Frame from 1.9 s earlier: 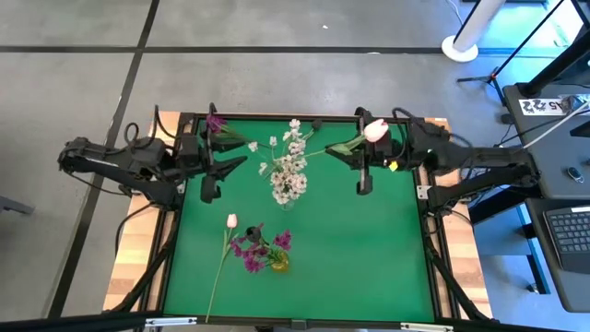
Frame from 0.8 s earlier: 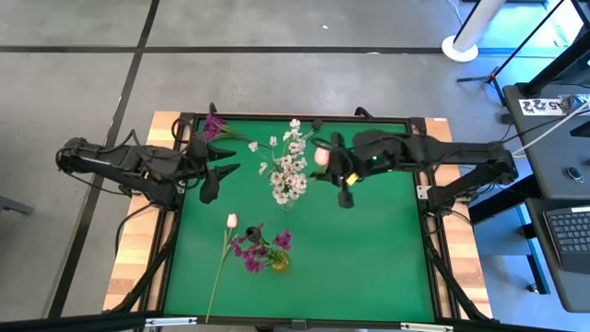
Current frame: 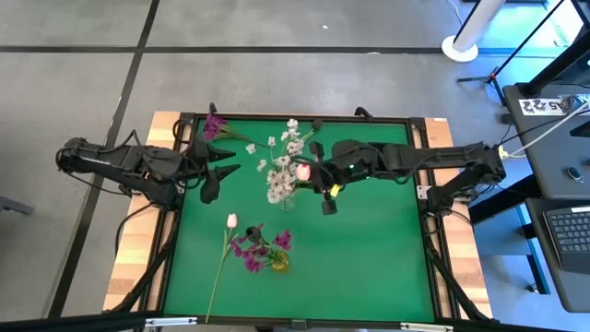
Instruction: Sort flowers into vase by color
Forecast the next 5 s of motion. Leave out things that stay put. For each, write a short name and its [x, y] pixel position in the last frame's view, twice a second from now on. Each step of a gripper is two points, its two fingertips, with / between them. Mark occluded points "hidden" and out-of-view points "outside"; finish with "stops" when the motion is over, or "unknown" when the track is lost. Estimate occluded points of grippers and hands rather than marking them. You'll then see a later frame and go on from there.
pink tulip: [300, 180] [314, 179] [319, 165] [309, 163] [298, 170] [294, 180] [295, 190] [295, 195] stops
robot's left gripper: [236, 155]/[240, 166] [236, 156]/[239, 167] [236, 156]/[239, 167] [236, 156]/[239, 167] [236, 156]/[239, 167] [236, 156]/[239, 167] [236, 156]/[239, 167] [231, 148]/[235, 159] [220, 119]/[228, 126] [237, 124]/[244, 131] [262, 131]/[266, 139]
robot's right gripper: [293, 186]/[293, 185] [307, 193]/[307, 192] [310, 172]/[310, 172] [298, 176]/[298, 176] [293, 184]/[293, 184] [296, 191]/[295, 187] [306, 189]/[303, 171] [333, 171]/[334, 149] [339, 151]/[345, 130] [344, 117]/[354, 102] [352, 109]/[363, 97]

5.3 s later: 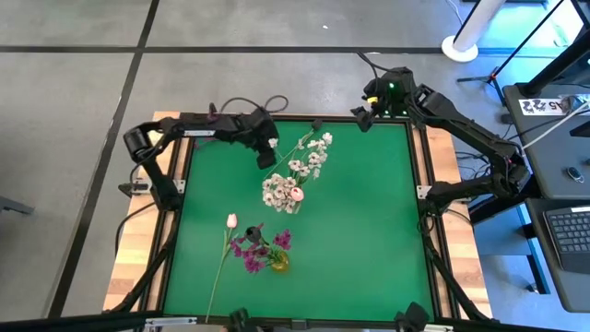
black tulip: [296, 147] [296, 147] [297, 147] [298, 147] [291, 132] [266, 95] [283, 97] [308, 109] [315, 116] [317, 116] [326, 119]
robot's left gripper: [273, 146]/[276, 154] [278, 157]/[280, 166] [276, 161]/[278, 169] [275, 163]/[275, 164] [264, 148]/[264, 148] [240, 118]/[240, 118] [249, 137]/[249, 137] [281, 152]/[281, 152] [283, 153]/[283, 153] [283, 154]/[283, 154] [276, 149]/[275, 154]
robot's right gripper: [352, 110]/[363, 98] [350, 113]/[360, 101] [349, 113]/[359, 102] [349, 114]/[358, 103] [348, 115]/[357, 103] [342, 113]/[349, 101] [326, 121]/[324, 99] [303, 134]/[303, 111] [308, 131]/[306, 114] [307, 124]/[307, 121] [309, 129]/[308, 128]

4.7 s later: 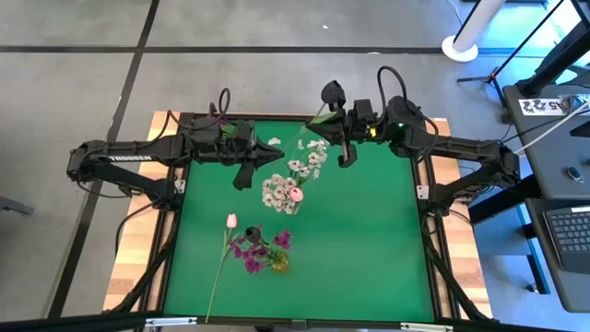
black tulip: [319, 117] [330, 121] [324, 188] [320, 235] [322, 240] [312, 243] [306, 245] [298, 246] [290, 247] stops
robot's left gripper: [283, 155]/[283, 155] [257, 137]/[257, 145] [233, 136]/[234, 146] [234, 146]/[235, 156] [240, 158]/[241, 167] [242, 164]/[244, 172] [243, 165]/[244, 173] [243, 165]/[244, 173] [243, 165]/[244, 173] [243, 165]/[244, 173] [237, 158]/[238, 167]
robot's right gripper: [307, 124]/[307, 123] [315, 134]/[315, 133] [324, 195]/[324, 195] [317, 248]/[317, 248] [316, 247]/[316, 247] [305, 250]/[305, 250] [302, 251]/[301, 251] [295, 251]/[295, 251] [288, 252]/[287, 249] [293, 259]/[285, 243] [306, 256]/[297, 234]

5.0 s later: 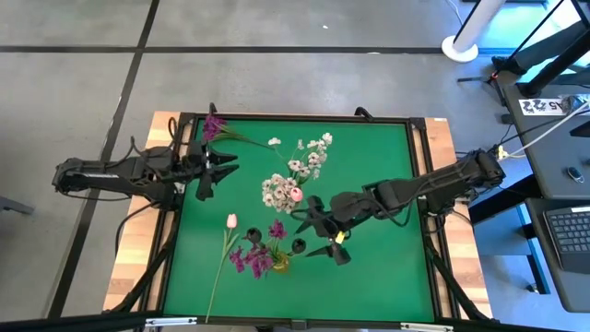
pink tulip: [223, 255] [223, 255] [223, 255] [223, 255] [223, 255] [223, 255] [223, 255] [221, 255] [218, 253] [217, 229] [222, 176]
robot's left gripper: [237, 158]/[238, 167] [234, 161]/[237, 169] [228, 189]/[230, 195] [212, 213]/[216, 219] [219, 238]/[223, 244] [217, 249]/[223, 255] [222, 244]/[228, 250] [220, 245]/[227, 251] [226, 244]/[227, 245] [221, 222]/[221, 222] [221, 178]/[221, 178]
robot's right gripper: [306, 256]/[297, 234] [319, 241]/[312, 219] [342, 200]/[343, 176] [346, 193]/[348, 169] [345, 193]/[349, 170] [344, 195]/[347, 172] [344, 192]/[348, 169] [344, 192]/[348, 169] [343, 192]/[348, 169] [354, 180]/[359, 157] [350, 179]/[355, 156]

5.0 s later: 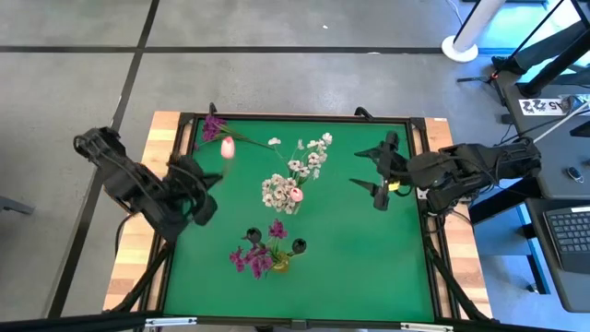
pink tulip: [222, 176] [233, 163] [268, 156] [296, 153] [307, 155] [307, 154] [332, 151] [347, 147] [345, 153] [346, 156] [325, 163]
robot's left gripper: [221, 178]/[221, 178] [235, 168]/[235, 168] [268, 160]/[268, 160] [292, 156]/[292, 156] [304, 161]/[304, 161] [304, 162]/[304, 162] [281, 143]/[283, 152] [248, 144]/[251, 156] [229, 148]/[235, 157] [227, 158]/[232, 165] [228, 159]/[233, 166]
robot's right gripper: [350, 179]/[355, 156] [330, 185]/[331, 156] [306, 174]/[302, 147] [303, 181]/[295, 156] [303, 180]/[297, 161] [300, 173]/[300, 171] [327, 162]/[327, 161] [337, 163]/[337, 163] [339, 164]/[339, 163] [333, 166]/[333, 165] [310, 171]/[310, 171]

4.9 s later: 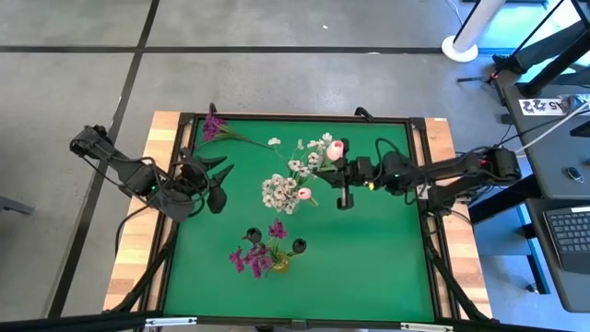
pink tulip: [327, 161] [315, 167] [302, 173] [298, 177] [299, 179] stops
robot's left gripper: [228, 159]/[233, 166] [228, 159]/[234, 166] [228, 159]/[234, 166] [228, 159]/[233, 166] [222, 154]/[228, 162] [219, 142]/[226, 149] [226, 139]/[232, 146] [230, 133]/[235, 140] [236, 131]/[240, 138] [240, 128]/[243, 136] [236, 132]/[239, 139]
robot's right gripper: [314, 170]/[314, 170] [298, 179]/[298, 179] [295, 185]/[295, 185] [292, 192]/[291, 178] [300, 200]/[297, 176] [319, 181]/[319, 156] [346, 152]/[353, 127] [349, 144]/[359, 122] [351, 130]/[361, 108] [341, 132]/[349, 111] [339, 135]/[346, 114]

